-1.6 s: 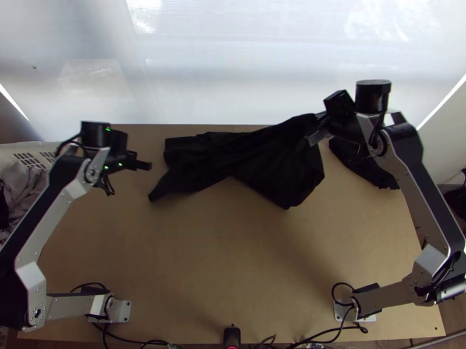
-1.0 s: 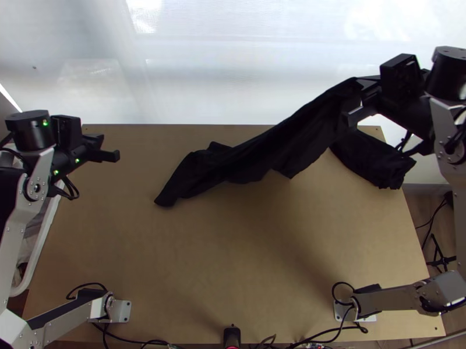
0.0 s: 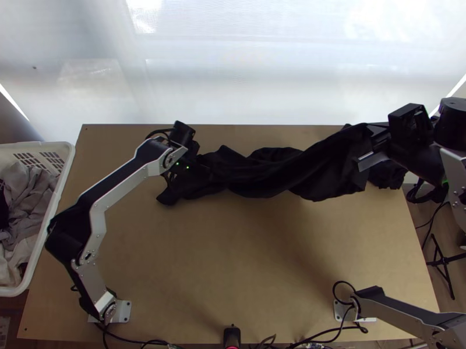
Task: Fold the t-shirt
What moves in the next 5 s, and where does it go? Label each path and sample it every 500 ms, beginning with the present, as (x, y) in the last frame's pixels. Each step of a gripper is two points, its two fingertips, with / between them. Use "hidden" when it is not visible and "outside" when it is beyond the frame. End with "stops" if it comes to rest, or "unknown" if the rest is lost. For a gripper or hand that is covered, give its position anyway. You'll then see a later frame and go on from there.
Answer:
black t-shirt: (274, 168) (273, 169) (272, 171) (272, 171) (272, 167) (232, 133) (210, 113) (222, 139) (233, 206) (225, 241) (217, 223)
robot's left gripper: (191, 172)/(206, 178) (200, 174)/(214, 180) (207, 179)/(209, 179) (205, 172)/(205, 172) (185, 136)/(185, 136) (112, 64)/(112, 64) (12, 26)/(12, 26) outside outside outside (58, 143)/(58, 143)
robot's right gripper: (361, 125)/(362, 125) (361, 129)/(361, 129) (362, 133)/(362, 133) (363, 134)/(364, 134) (367, 127)/(367, 127) (381, 79)/(381, 78) (404, 31)/(404, 31) outside outside outside (400, 139)/(400, 139)

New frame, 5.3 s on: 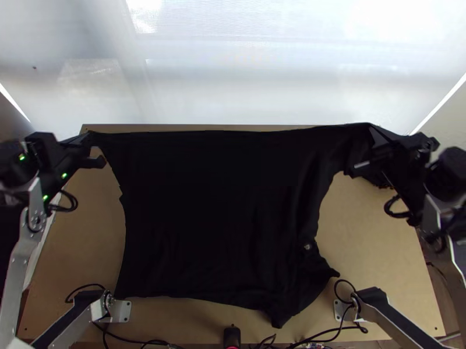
black t-shirt: (221, 214) (222, 206) (223, 203) (221, 201) (219, 198) (218, 198) (218, 202) (218, 208) (218, 213) stops
robot's left gripper: (94, 135)/(94, 135) (122, 119)/(122, 119) (139, 118)/(139, 118) (139, 117)/(139, 117) (141, 120)/(141, 120) (140, 121)/(140, 121) (137, 130)/(137, 130) (137, 142)/(137, 142) (136, 154)/(136, 154) (138, 163)/(138, 163) (138, 171)/(138, 171)
robot's right gripper: (365, 123)/(365, 123) (335, 110)/(335, 110) (316, 108)/(316, 108) (304, 105)/(304, 105) (296, 109)/(297, 109) (298, 112)/(298, 112) (301, 127)/(301, 127) (300, 141)/(300, 141) (300, 158)/(300, 158) (299, 171)/(299, 171) (300, 180)/(300, 180)

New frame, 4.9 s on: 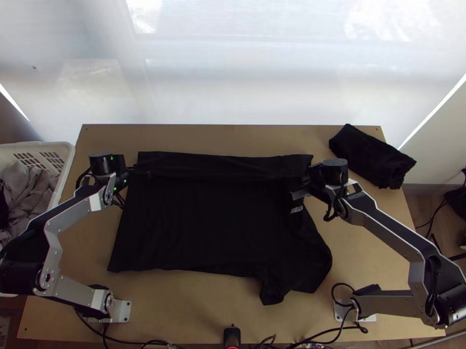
robot's left gripper: (138, 170)/(138, 170) (136, 176)/(136, 176) (136, 183)/(136, 183) (132, 186)/(142, 186) (122, 207)/(141, 208) (106, 252)/(127, 253) (99, 267)/(119, 269) (113, 266)/(118, 267) (117, 254)/(117, 254) (117, 247)/(117, 247) (117, 247)/(117, 247)
robot's right gripper: (300, 178)/(300, 178) (300, 185)/(300, 185) (301, 193)/(301, 193) (293, 199)/(306, 194) (294, 192)/(317, 184) (294, 192)/(319, 183) (293, 193)/(318, 184) (291, 190)/(316, 180) (278, 248)/(295, 225) (277, 294)/(284, 265) (265, 316)/(269, 285)

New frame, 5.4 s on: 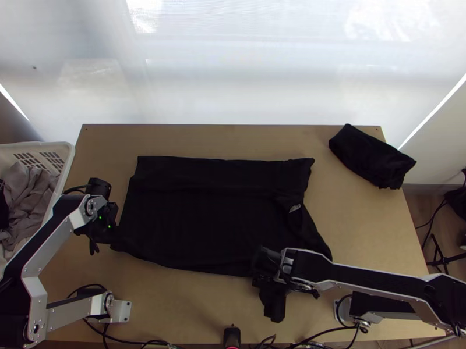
black t-shirt: (221, 218) (221, 217) (222, 210) (223, 203) (222, 197) (221, 194) (220, 190) (219, 187) stops
robot's left gripper: (118, 245)/(118, 245) (118, 244)/(118, 244) (115, 237)/(115, 237) (111, 222)/(111, 222) (116, 201)/(116, 201) (123, 191)/(123, 191) (124, 177)/(124, 177) (129, 162)/(129, 162) (131, 161)/(131, 161) (132, 159)/(132, 159) (135, 159)/(135, 159)
robot's right gripper: (264, 314)/(267, 285) (265, 292)/(266, 287) (267, 257)/(267, 256) (277, 217)/(278, 216) (281, 194)/(281, 194) (279, 178)/(279, 178) (278, 164)/(278, 164) (283, 156)/(283, 156) (278, 150)/(278, 150) stops

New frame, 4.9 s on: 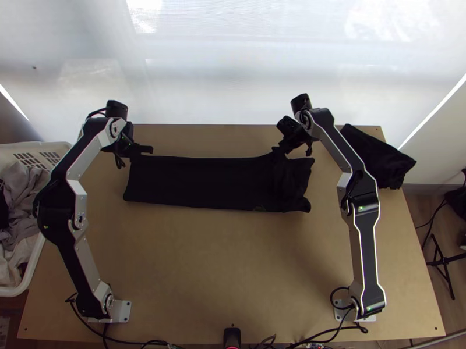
black t-shirt: (218, 184) (218, 184) (218, 184) (218, 184) (218, 184) (219, 184) (219, 184) (219, 183) (223, 181) (233, 180) (246, 179)
robot's left gripper: (135, 158)/(135, 158) (132, 160)/(144, 160) (116, 164)/(140, 163) (122, 172)/(146, 171) (127, 173)/(150, 172) (129, 176)/(151, 175) (139, 180)/(152, 180) (151, 178)/(151, 178) (155, 160)/(156, 160) (178, 156)/(179, 156) (205, 151)/(206, 151)
robot's right gripper: (279, 150)/(279, 150) (274, 157)/(286, 148) (271, 142)/(290, 131) (266, 169)/(284, 156) (266, 181)/(283, 169) (267, 184)/(283, 171) (267, 183)/(284, 170) (267, 183)/(284, 170) (267, 186)/(284, 173) (268, 186)/(285, 173) (280, 170)/(300, 158)

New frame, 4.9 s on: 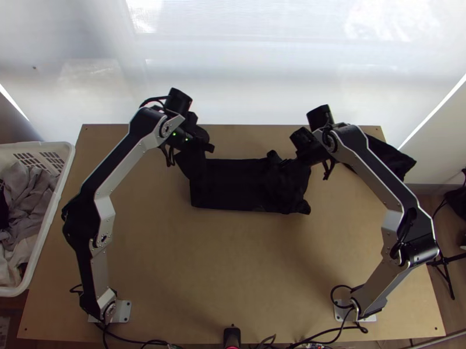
black t-shirt: (244, 179) (253, 177) (264, 178) (267, 182) stops
robot's left gripper: (200, 152)/(200, 152) (233, 148)/(233, 148) (272, 157)/(272, 157) (288, 169)/(288, 170) (280, 154)/(297, 162) (206, 118)/(225, 121) (198, 142)/(217, 145) (201, 149)/(220, 153) (204, 151)/(223, 156) (196, 151)/(216, 157) (192, 151)/(212, 157)
robot's right gripper: (275, 172)/(295, 160) (311, 163)/(334, 155) (333, 165)/(359, 160) (337, 168)/(363, 163) (329, 174)/(354, 168) (279, 164)/(299, 152) (254, 177)/(271, 165) (290, 190)/(309, 179) (305, 191)/(327, 178) (275, 206)/(290, 182) (262, 219)/(271, 194)

